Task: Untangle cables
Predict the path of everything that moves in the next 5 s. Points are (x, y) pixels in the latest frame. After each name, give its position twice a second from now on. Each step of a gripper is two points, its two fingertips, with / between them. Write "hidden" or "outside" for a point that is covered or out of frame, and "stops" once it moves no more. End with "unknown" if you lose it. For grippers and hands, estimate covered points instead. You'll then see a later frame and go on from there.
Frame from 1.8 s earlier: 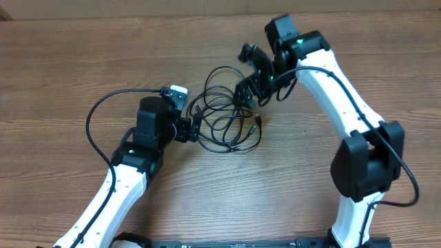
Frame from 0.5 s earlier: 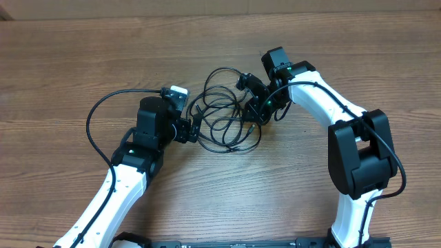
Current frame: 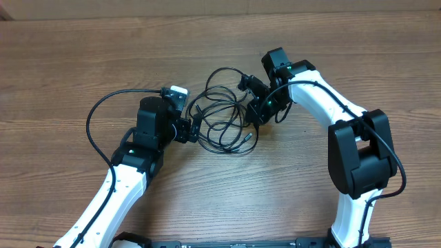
black cable with silver plugs: (222, 109) (225, 97) (227, 87) (226, 81) (226, 81) (225, 82) (225, 82) (222, 86) (219, 90) (218, 87) (221, 77)
long black USB cable: (223, 122) (223, 123) (223, 125) (221, 126) (221, 126) (221, 127) (221, 127) (220, 129) (219, 130) (216, 130) (213, 130)
robot's left gripper: (166, 104)/(198, 115) (166, 105)/(198, 115) (166, 105)/(198, 115) (166, 105)/(198, 115) (166, 105)/(198, 115) (162, 99)/(195, 108) (199, 64)/(228, 84) (204, 51)/(232, 74) (200, 47)/(225, 64) (208, 52)/(208, 52) (200, 44)/(200, 44)
robot's right gripper: (248, 120)/(248, 120) (255, 57)/(255, 57) (256, 5)/(256, 5) outside outside outside outside (241, 5)/(241, 5) (230, 29)/(230, 29) (231, 29)/(231, 29) (267, 7)/(267, 7)

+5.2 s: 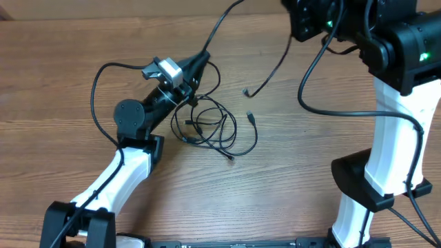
black cable with silver plugs: (224, 72) (245, 68) (229, 74) (209, 89) (197, 98) (192, 98) (183, 98) (174, 100) (179, 88) (190, 90) (195, 88)
long black USB cable: (212, 130) (212, 136) (212, 141) (207, 139) (204, 137) (201, 135) (197, 131) (193, 128) stops
robot's left gripper: (209, 55)/(209, 55) (198, 62)/(198, 62) (186, 52)/(186, 52) (184, 45)/(184, 46) (181, 45)/(181, 45) (188, 73)/(188, 73) (181, 43)/(181, 43) (160, 35)/(160, 35) (162, 18)/(162, 18) (158, 5)/(158, 5) (164, 4)/(164, 4)
robot's right gripper: outside (337, 3)/(337, 3) (297, 25)/(310, 23) (283, 29)/(316, 24) (258, 46)/(277, 24) (216, 72)/(225, 38) (215, 67)/(226, 32) (198, 45)/(206, 7) (183, 45)/(188, 7) (169, 57)/(172, 19) (169, 55)/(174, 18)

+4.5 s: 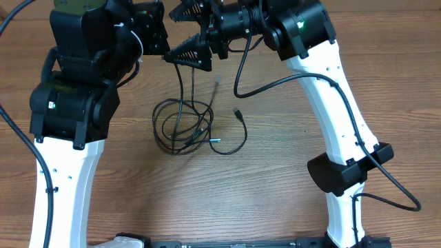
black cable with silver plugs: (190, 90) (195, 88) (200, 86) (201, 92) (205, 75) (201, 76) (203, 76) (196, 70) (233, 48) (260, 43) (270, 58)
robot's left gripper: (158, 5)/(158, 5) (164, 4)/(164, 4) (161, 3)/(161, 3) (161, 10)/(162, 10) (160, 11)/(160, 11) (158, 10)/(158, 10) (153, 17)/(163, 4) (145, 26)/outside (144, 45)/(176, 17) (144, 63)/(176, 36) (144, 69)/(176, 42)
robot's right gripper: (169, 57)/(172, 19) (169, 55)/(174, 18) (173, 42)/(175, 30) (171, 49)/(179, 19) (176, 39)/(183, 22) (180, 30)/(181, 29) (181, 29)/(181, 29) (195, 6)/(195, 6) outside outside outside

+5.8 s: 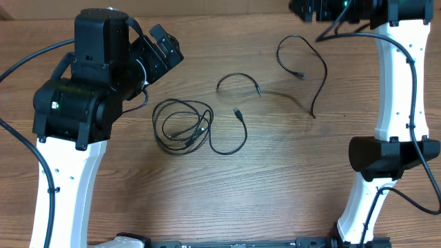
black cable with silver plugs: (287, 81) (278, 94) (278, 93) (278, 92) (278, 92) (289, 75) (302, 55) (327, 49) (353, 43) (368, 40) (369, 40)
robot's right gripper: (293, 8)/(320, 6) (294, 61)/(321, 47) (290, 88)/(315, 79) (288, 119)/(306, 107) (288, 127)/(296, 121) (296, 108)/(296, 108) (343, 74)/(343, 74) (403, 66)/(404, 67) (417, 53)/(424, 54) (396, 63)/(430, 69) (375, 85)/(405, 93)

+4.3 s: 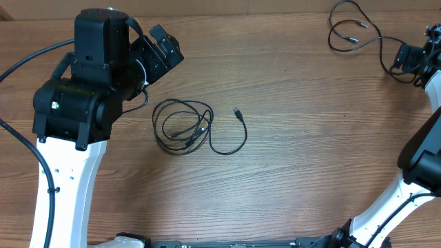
robot's right gripper: (401, 55)/(436, 62) (381, 80)/(413, 87) (368, 88)/(397, 98) (345, 77)/(371, 84) (346, 77)/(374, 83) (354, 71)/(383, 77) (382, 76)/(411, 86) (392, 73)/(419, 86) (403, 58)/(426, 73) (417, 33)/(440, 47) (410, 24)/(430, 35)

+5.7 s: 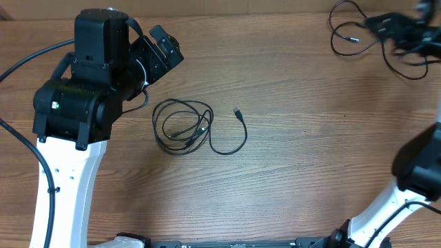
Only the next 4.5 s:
robot's right gripper: (358, 26)/(377, 30) (271, 67)/(290, 50) (234, 111)/(241, 86) (204, 127)/(206, 99) (190, 125)/(193, 96) (189, 124)/(191, 103) (189, 124)/(191, 104) (188, 122)/(190, 102) (187, 122)/(189, 107) (188, 118)/(188, 118)

